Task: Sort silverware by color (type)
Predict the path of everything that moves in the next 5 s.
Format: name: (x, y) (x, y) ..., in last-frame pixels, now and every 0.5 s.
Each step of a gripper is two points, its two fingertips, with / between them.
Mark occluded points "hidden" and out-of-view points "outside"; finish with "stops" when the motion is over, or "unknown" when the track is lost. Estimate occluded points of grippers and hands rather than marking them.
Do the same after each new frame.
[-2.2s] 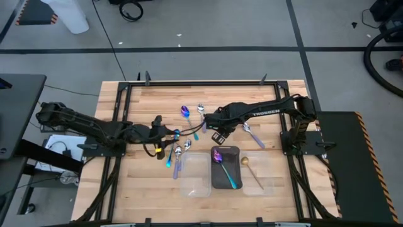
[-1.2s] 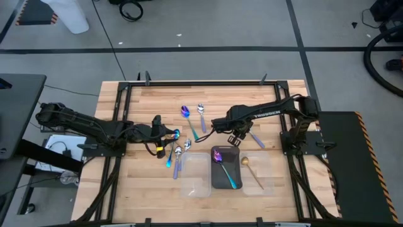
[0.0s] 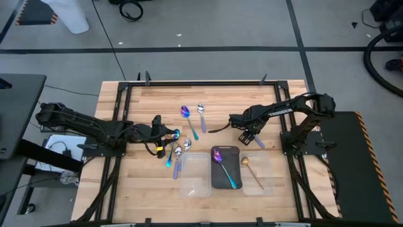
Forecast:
silver spoon with lavender handle: (253, 135) (254, 135) (253, 134) (248, 132) (234, 125) (223, 121) (213, 117) (208, 116) (206, 124) (205, 134) (199, 139)
robot's right gripper: (251, 136)/(255, 131) (250, 136)/(252, 134) (251, 136)/(252, 135) (249, 134)/(250, 133) (231, 125)/(232, 124) (220, 122)/(221, 121) (212, 116)/(212, 115) (207, 117)/(207, 115) (206, 121)/(207, 120) (203, 134)/(204, 133) (198, 139)/(198, 137)

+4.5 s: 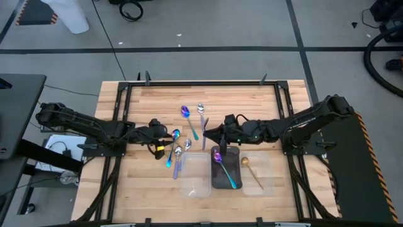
silver spoon with lavender handle: (205, 134) (199, 139) (195, 138) (194, 137) (194, 136) (194, 136) (194, 137) (194, 139) (193, 143) (190, 149) (190, 155)
robot's left gripper: (172, 137)/(173, 142) (182, 137)/(183, 143) (190, 136)/(190, 147) (197, 134)/(198, 144) (199, 134)/(199, 139) (199, 135)/(199, 138) (198, 134)/(199, 136) (197, 138)/(198, 140) (197, 143)/(197, 144) (193, 154)/(194, 155) (194, 157)/(194, 158)
robot's right gripper: (203, 134)/(204, 133) (198, 139)/(198, 137) (194, 139)/(194, 137) (192, 135)/(193, 133) (193, 135)/(193, 133) (193, 135)/(194, 133) (193, 139)/(195, 130) (200, 142)/(202, 132) (213, 137)/(217, 128) (216, 136)/(220, 127) (218, 145)/(220, 136)

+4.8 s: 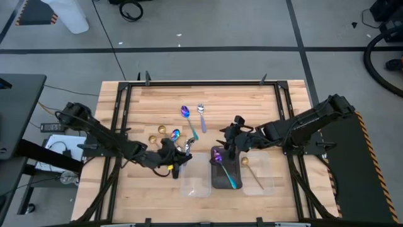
silver spoon with lavender handle: (187, 153) (195, 158) (196, 163) (196, 168) (196, 171) (195, 173) (195, 176) (196, 180) stops
robot's left gripper: (192, 156)/(192, 157) (198, 161)/(199, 162) (198, 166)/(199, 166) (198, 170)/(199, 171) (195, 176)/(196, 176) (194, 176)/(195, 177) (193, 175)/(196, 178) (197, 161)/(200, 164) (199, 143)/(203, 146) (191, 128)/(196, 131) (178, 135)/(183, 139)
robot's right gripper: (217, 140)/(220, 131) (220, 153)/(222, 143) (225, 158)/(227, 148) (230, 161)/(231, 152) (231, 163)/(232, 154) (230, 164)/(231, 155) stops

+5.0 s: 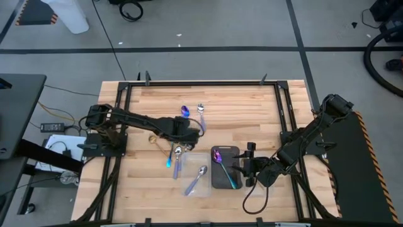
robot's left gripper: (178, 135)/(183, 139) (166, 144)/(171, 147) (167, 144)/(172, 147) (169, 144)/(174, 147) (169, 147)/(173, 151) (169, 150)/(174, 152) (169, 153)/(174, 155) (169, 154)/(170, 155) (170, 154)/(171, 155) (172, 153)/(173, 153) (174, 149)/(175, 150)

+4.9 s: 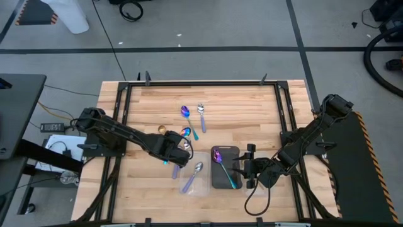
iridescent rainbow spoon: (177, 146) (180, 143) (197, 143) (213, 144) (218, 155) (222, 159) (224, 151) (226, 147) (226, 149) (225, 149) (222, 147)
robot's left gripper: (173, 150)/(174, 150) (177, 147)/(178, 148) (193, 145)/(194, 146) (207, 148)/(207, 149) (216, 156)/(216, 157) (218, 158)/(218, 159) (223, 148)/(223, 150) (223, 147)/(223, 148) (223, 149)/(223, 150) (223, 147)/(223, 152) (205, 145)/(204, 154)
robot's right gripper: (233, 169)/(233, 160) (233, 169)/(233, 160) (227, 164)/(228, 155) (222, 163)/(224, 153) (229, 169)/(231, 158) (227, 160)/(230, 148) (222, 157)/(224, 144) (217, 150)/(219, 138) (218, 149)/(219, 144) (219, 145)/(219, 144) (219, 143)/(220, 142)

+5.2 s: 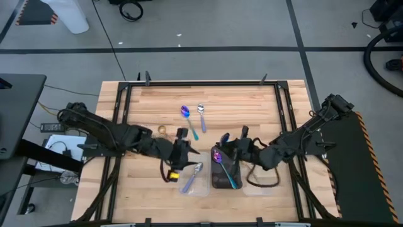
iridescent rainbow spoon: (221, 146) (219, 149) (218, 157) (221, 162) (224, 166) stops
clear plastic container: (258, 173) (258, 173) (258, 173) (258, 173) (258, 173) (258, 173) (258, 173) (261, 168) (266, 160) stops
gold spoon: (253, 173) (253, 173) (253, 173) (253, 173) (253, 173) (253, 173) (253, 173) (256, 168) (260, 157) stops
robot's left gripper: (199, 154)/(198, 162) (194, 162)/(192, 169) (197, 160)/(196, 168) (188, 148)/(187, 156) (187, 151)/(185, 159) (186, 140)/(186, 148) (185, 135)/(186, 142) stops
robot's right gripper: (216, 145)/(216, 144) (215, 151)/(216, 150) (216, 161)/(216, 161) (221, 165)/(221, 164) (224, 169)/(225, 168) (224, 169)/(225, 168) (224, 167)/(225, 166) (225, 168)/(225, 167) (222, 167)/(223, 166) (222, 169)/(225, 166) (226, 167)/(230, 164)

